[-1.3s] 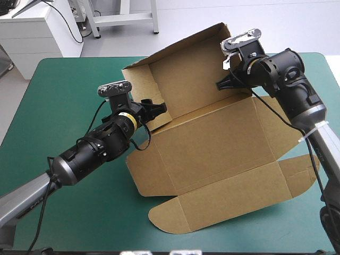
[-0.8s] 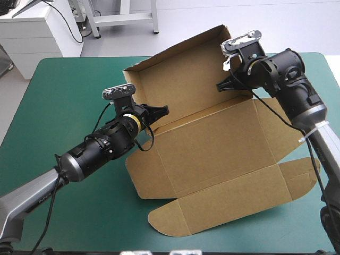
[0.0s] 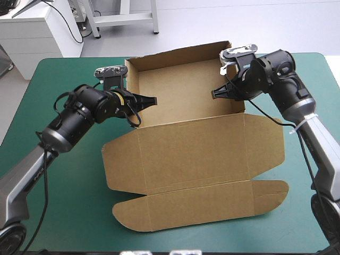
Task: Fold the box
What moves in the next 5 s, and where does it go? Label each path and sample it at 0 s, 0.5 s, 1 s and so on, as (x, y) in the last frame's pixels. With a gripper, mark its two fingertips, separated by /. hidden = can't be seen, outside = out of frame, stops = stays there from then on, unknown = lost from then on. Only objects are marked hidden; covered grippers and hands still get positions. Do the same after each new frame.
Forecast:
brown cardboard box: (192, 141) (192, 153) (191, 160) (189, 167) (189, 170) (189, 170) (189, 170) (194, 164) (257, 119) (287, 127) (289, 134)
left gripper: (129, 101)/(134, 101) (138, 106)/(143, 106) (138, 108)/(145, 110) (138, 110)/(146, 114) (127, 125)/(137, 133) (108, 151)/(119, 165) (88, 176)/(100, 197) (80, 191)/(90, 218) (77, 190)/(85, 222) (76, 187)/(85, 220) (76, 186)/(85, 219)
right gripper: (232, 89)/(237, 89) (230, 106)/(235, 105) (227, 112)/(232, 111) (223, 118)/(228, 117) (221, 122)/(227, 121) (221, 125)/(227, 123) (220, 128)/(227, 126) (225, 119)/(231, 117) (300, 86)/(306, 86) (333, 100)/(337, 100) (330, 99)/(339, 101)

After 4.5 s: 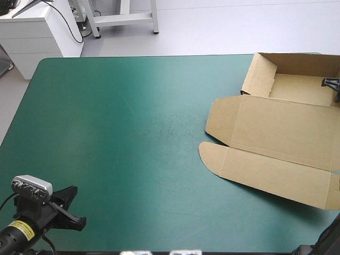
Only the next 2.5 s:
left gripper: (76, 187)/(85, 220) (76, 186)/(85, 219) (76, 186)/(85, 219) (79, 187)/(86, 222) (85, 191)/(89, 228) (94, 199)/(94, 240)
right gripper: (336, 101)/(339, 102) (330, 96)/(339, 99) (314, 88)/(322, 95) (277, 114)/(285, 135) (273, 158)/(268, 198) (295, 187)/(283, 233)

